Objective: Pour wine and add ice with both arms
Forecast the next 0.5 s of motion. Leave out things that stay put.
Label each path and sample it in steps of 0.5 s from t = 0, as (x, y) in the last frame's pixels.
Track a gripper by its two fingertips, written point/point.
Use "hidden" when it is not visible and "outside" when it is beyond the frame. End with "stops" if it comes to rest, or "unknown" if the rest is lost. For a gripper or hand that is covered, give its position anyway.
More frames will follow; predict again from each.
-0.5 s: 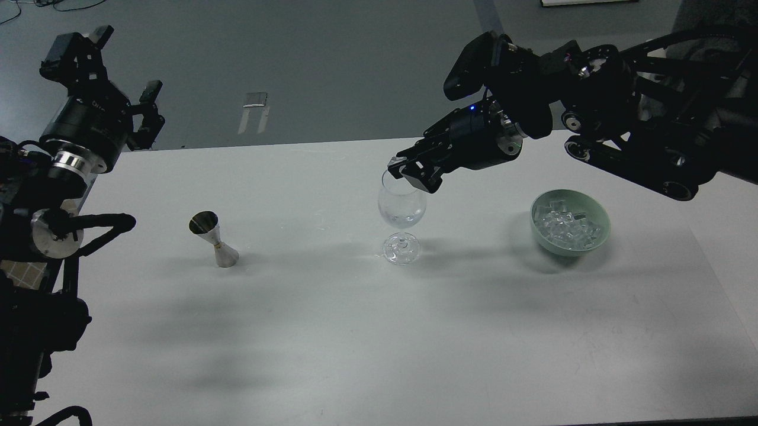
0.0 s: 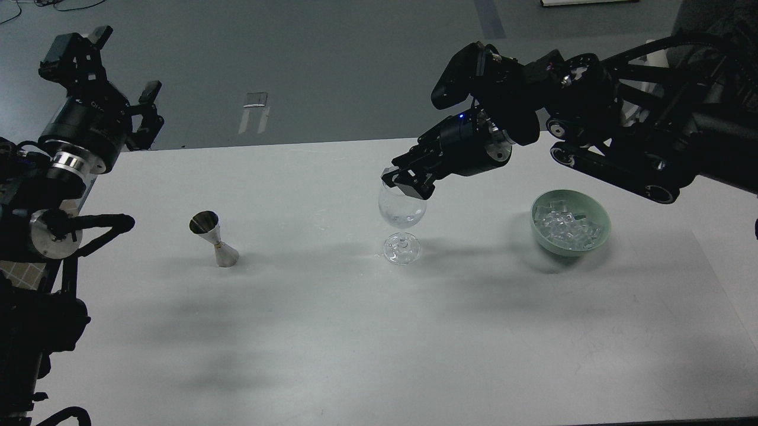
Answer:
clear ice cube: (392, 173) (401, 209)
robot's right gripper: (388, 189)/(400, 168) (382, 132)/(400, 105)

